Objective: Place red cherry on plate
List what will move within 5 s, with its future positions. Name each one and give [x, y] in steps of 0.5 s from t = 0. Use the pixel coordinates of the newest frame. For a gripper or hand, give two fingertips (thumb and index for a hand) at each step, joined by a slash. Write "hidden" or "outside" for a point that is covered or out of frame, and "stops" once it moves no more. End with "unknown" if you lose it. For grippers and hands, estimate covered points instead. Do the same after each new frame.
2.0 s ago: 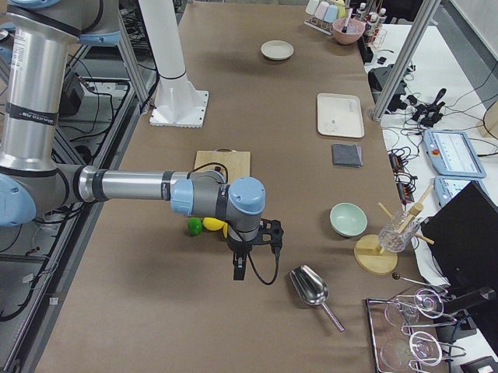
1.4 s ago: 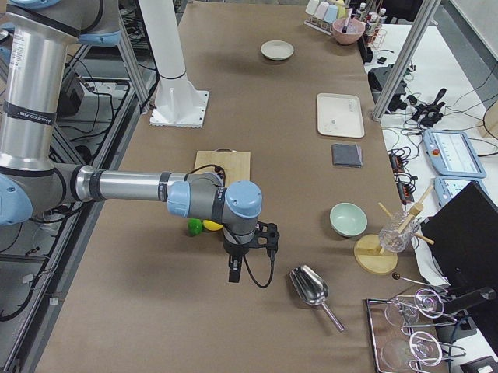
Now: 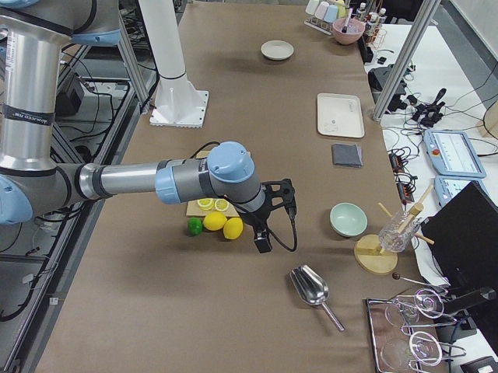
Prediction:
round cream plate: [277, 50] [277, 50] [277, 50] [277, 50] [277, 50] [280, 54] [283, 58] [286, 64] [276, 85] [267, 106] [265, 110]
robot's left gripper: outside outside [287, 22]/[283, 26] [285, 40]/[281, 44] [281, 42]/[279, 45] [280, 44]/[279, 44] [283, 42]/[283, 42] [288, 60]/[288, 60] [272, 93]/[272, 94] [269, 98]/[268, 99] [288, 64]/[287, 68]
robot's right gripper: [265, 219]/[269, 248] [257, 219]/[262, 246] [257, 209]/[259, 233] [259, 200]/[261, 224] [259, 199]/[261, 223] [259, 199]/[261, 223] [259, 198]/[262, 222] [259, 198]/[262, 221] [258, 198]/[261, 222] [259, 196]/[261, 220] [259, 179]/[258, 201]

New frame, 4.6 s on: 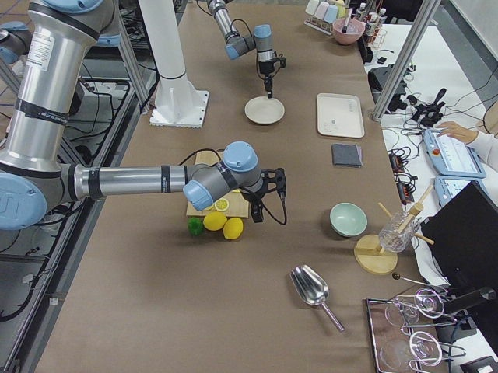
dark red cherry: hidden hidden [220, 176] [220, 176] [220, 176] [220, 175] [219, 174] [218, 172] [219, 169] [219, 166] [225, 155]
dark red cherry: hidden hidden hidden hidden hidden [217, 169] [217, 169] [218, 168] [222, 165] [225, 163] [233, 152]
human hand: [437, 136]/[435, 127] [438, 135]/[435, 126] [440, 133]/[437, 125] [448, 128]/[446, 122] [457, 123]/[454, 120] [460, 121]/[458, 120] [457, 126]/[454, 125] [453, 129]/[449, 127] [448, 131]/[445, 126] [442, 132]/[440, 126] [440, 133]/[437, 125]
robot's left gripper: [271, 96]/[270, 97] [293, 50]/[291, 54] [304, 5]/[299, 11] outside stops
robot's right gripper: [259, 194]/[261, 218] [257, 175]/[256, 196] [249, 162]/[248, 182] [246, 154]/[246, 171] [239, 152]/[239, 168] [227, 162]/[228, 176] [220, 164]/[221, 176] [216, 165]/[218, 175] [217, 167]/[218, 174] [218, 166]/[219, 170] [221, 153]/[221, 157]

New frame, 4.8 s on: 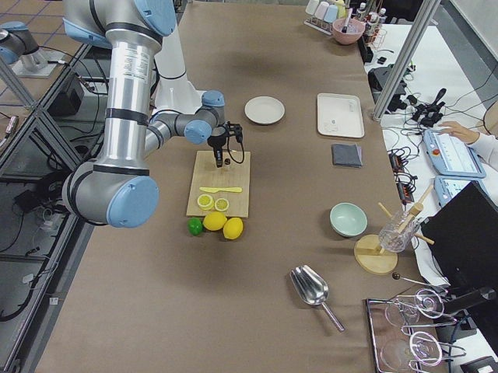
dark red cherry: [219, 165] [231, 145] [243, 124] [253, 107] [254, 108] [254, 110] hidden hidden [254, 110] stops
dark red cherry: [227, 162] [239, 142] [250, 123] [261, 106] [261, 108] [261, 111] hidden hidden [261, 111] stops
robot's left gripper: outside outside outside outside outside outside outside/[279, 0] stops
robot's right gripper: [219, 163]/[219, 167] [226, 138]/[226, 142] [238, 115]/[238, 118] [254, 106]/[253, 109] [258, 104]/[257, 108] [262, 99]/[259, 111] [281, 120]/[281, 134] [285, 161]/[290, 179] [254, 219]/[258, 244] [244, 251]/[243, 280] [240, 259]/[237, 289]

